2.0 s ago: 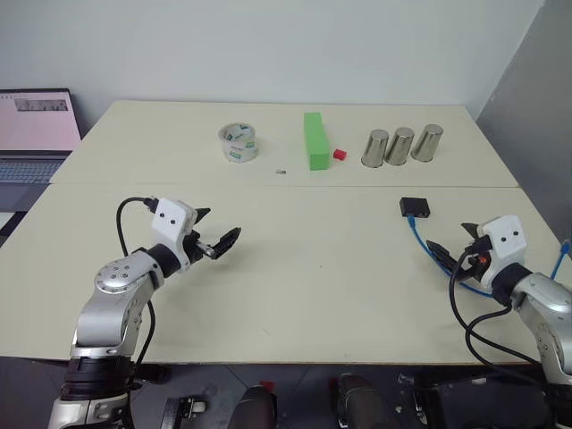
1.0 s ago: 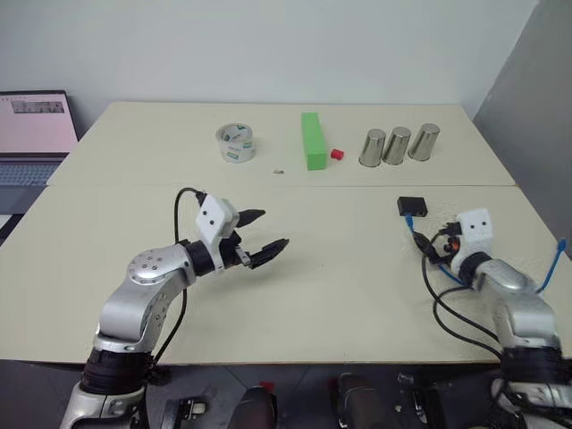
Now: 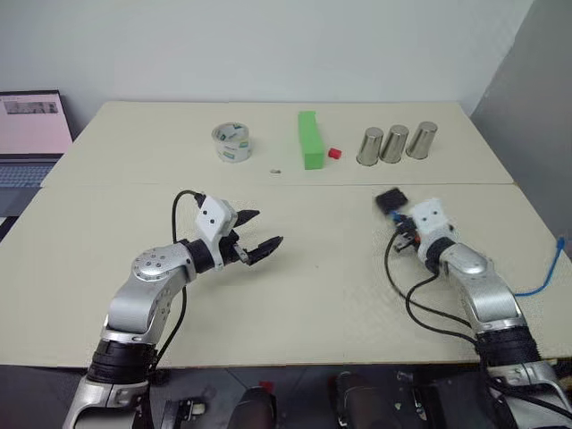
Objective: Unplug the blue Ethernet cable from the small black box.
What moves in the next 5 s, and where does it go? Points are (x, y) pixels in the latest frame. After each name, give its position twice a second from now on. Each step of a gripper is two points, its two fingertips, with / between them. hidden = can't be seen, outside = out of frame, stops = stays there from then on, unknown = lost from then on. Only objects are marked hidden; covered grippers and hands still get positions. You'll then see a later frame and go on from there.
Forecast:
small black box: (391, 200) (324, 224) (285, 240) (285, 244) (287, 251) (293, 259) (292, 261) (291, 260) (293, 263) stops
blue Ethernet cable: (476, 285) (432, 269) (407, 260) (407, 263) (408, 268) (411, 273) (412, 280) (412, 282) (414, 286) stops
left gripper: (260, 212)/(283, 237) (280, 221)/(290, 246) (291, 231)/(294, 249) (291, 239)/(293, 249) (293, 248)/(293, 255) (298, 257)/(298, 264) (297, 259)/(297, 265) (296, 258)/(296, 265) (298, 262)/(297, 268) stops
right gripper: (394, 216)/(399, 214) (340, 230)/(343, 233) (308, 239)/(309, 248) (305, 242)/(308, 259) (307, 246)/(310, 281) (313, 253)/(307, 282) (314, 254)/(308, 281) (312, 264)/(311, 270) (314, 266)/(313, 273) (316, 270)/(316, 277) (313, 261)/(311, 281)

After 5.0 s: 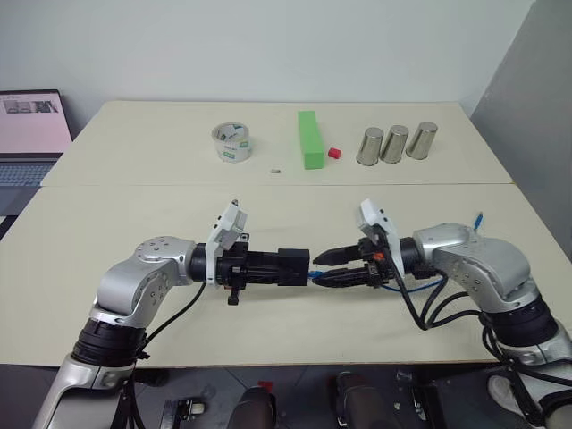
small black box: (293, 267) (295, 269) (295, 269) (296, 271) (297, 273) (296, 275) (296, 277) (295, 279) (280, 272) (252, 235) (218, 199)
blue Ethernet cable: (414, 289) (414, 291) (413, 292) (413, 293) (414, 295) (414, 296) (414, 298) (414, 299) (433, 280) stops
left gripper: (298, 266)/(297, 273) (299, 268)/(299, 274) (299, 268)/(299, 274) (300, 270)/(299, 276) (301, 272)/(300, 278) (301, 274)/(300, 280) (300, 276)/(299, 283) (299, 279)/(299, 285) (285, 271)/(284, 277) (255, 232)/(258, 239) (214, 195)/(228, 202)
right gripper: (313, 261)/(311, 281) (314, 263)/(313, 282) (313, 269)/(313, 288) (314, 272)/(314, 289) (315, 276)/(314, 289) (316, 277)/(315, 292) (317, 280)/(316, 292) (317, 283)/(316, 291) (344, 223)/(344, 227) (350, 207)/(339, 224) (330, 201)/(314, 229)

